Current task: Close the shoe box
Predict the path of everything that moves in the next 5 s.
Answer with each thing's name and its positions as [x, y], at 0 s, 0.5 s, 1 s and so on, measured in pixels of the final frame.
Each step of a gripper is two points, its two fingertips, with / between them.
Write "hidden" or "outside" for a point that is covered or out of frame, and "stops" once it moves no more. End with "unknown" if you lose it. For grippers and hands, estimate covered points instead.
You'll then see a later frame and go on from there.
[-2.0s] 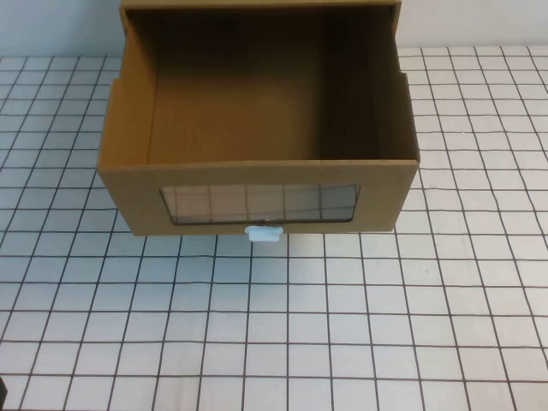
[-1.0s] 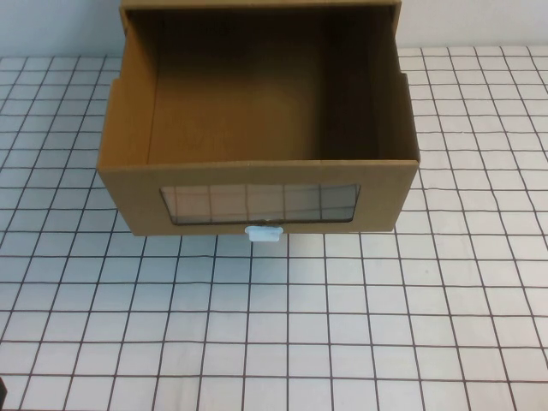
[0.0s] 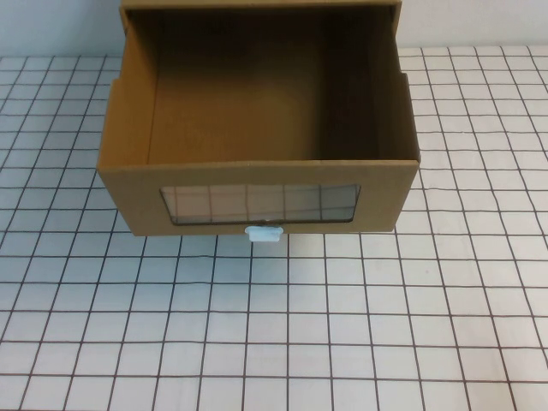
brown cardboard shoe box drawer with window: [259, 122] [259, 122] [259, 122] [259, 122] [259, 122] [260, 123] [260, 123] [261, 123] [265, 127] [268, 129] [270, 101]
right gripper: outside outside outside outside outside outside outside [313, 300]/[311, 281] [244, 294]/[241, 277] [190, 277]/[186, 263] [200, 214]/[197, 203]

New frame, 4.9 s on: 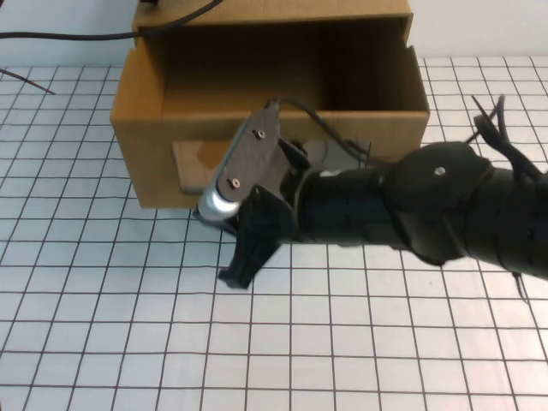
brown cardboard shoe box drawer with window: [270, 105] [271, 84] [271, 75] [272, 70] [272, 68] [273, 66] stops
right gripper: [199, 221]/[195, 210] [205, 186]/[203, 174] [205, 144]/[203, 132] [206, 109]/[203, 97] [207, 85]/[204, 72] [208, 61]/[205, 47] outside outside outside outside outside

